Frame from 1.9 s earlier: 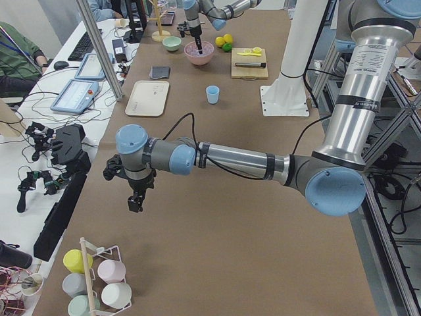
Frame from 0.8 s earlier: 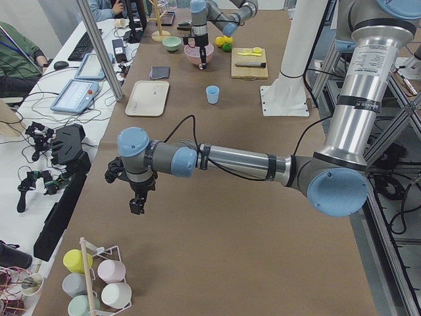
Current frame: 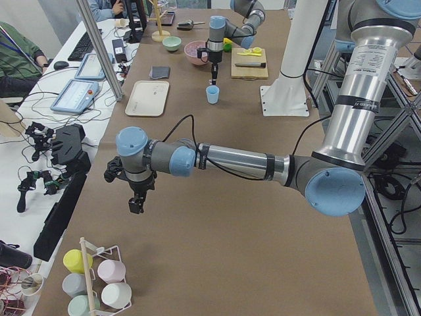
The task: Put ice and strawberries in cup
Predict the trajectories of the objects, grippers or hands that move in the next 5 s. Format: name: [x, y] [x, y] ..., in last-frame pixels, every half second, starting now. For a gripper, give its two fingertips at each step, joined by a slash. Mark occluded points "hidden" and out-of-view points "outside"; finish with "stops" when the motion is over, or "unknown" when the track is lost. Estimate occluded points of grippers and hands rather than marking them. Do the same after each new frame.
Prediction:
robot's left gripper: [141, 211]/[151, 191] [141, 211]/[151, 191] [138, 204]/[149, 184] [136, 173]/[149, 156] [154, 159]/[159, 141] [173, 153]/[177, 135] [186, 146]/[190, 130] [195, 145]/[199, 132] [198, 148]/[202, 136] [198, 151]/[201, 139] [197, 152]/[201, 142]
robot's right gripper: [214, 87]/[214, 85] [215, 89]/[215, 88] [214, 88]/[214, 83] [205, 80]/[206, 75] [195, 68]/[197, 63] [192, 62]/[193, 58] stops

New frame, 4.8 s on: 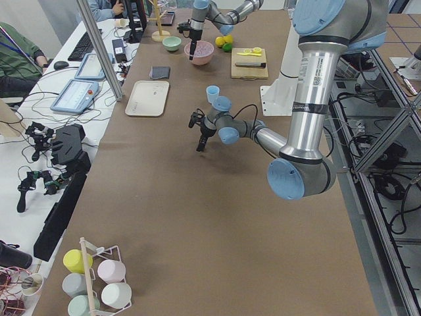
small red strawberry: [203, 148] [203, 148] [203, 148] [203, 148] [199, 135] [196, 121] [193, 111] hidden hidden hidden hidden
robot's left gripper: [197, 152]/[201, 141] [198, 150]/[201, 144] [198, 152]/[201, 143] [198, 151]/[200, 145] [197, 147]/[199, 143] [192, 132]/[193, 127] [193, 108]/[194, 103] [207, 97]/[207, 92] [213, 89]/[213, 85] [210, 88]/[210, 84] [210, 92]/[210, 83]

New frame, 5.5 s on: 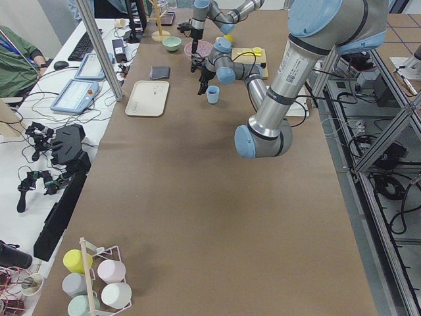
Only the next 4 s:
robot's left gripper: [198, 96]/[199, 84] [180, 105]/[181, 92] [167, 110]/[170, 96] [161, 130]/[167, 115] [161, 168]/[169, 152] [169, 215]/[178, 194] [174, 233]/[182, 210] [173, 233]/[180, 209] [168, 224]/[174, 201]
robot's right gripper: [193, 61]/[194, 56] [189, 47]/[190, 43] [191, 36]/[192, 32] [199, 22]/[200, 18] [206, 13]/[206, 9] [212, 12]/[211, 7] [213, 12]/[212, 7] [213, 11]/[212, 5] [210, 9]/[210, 4]

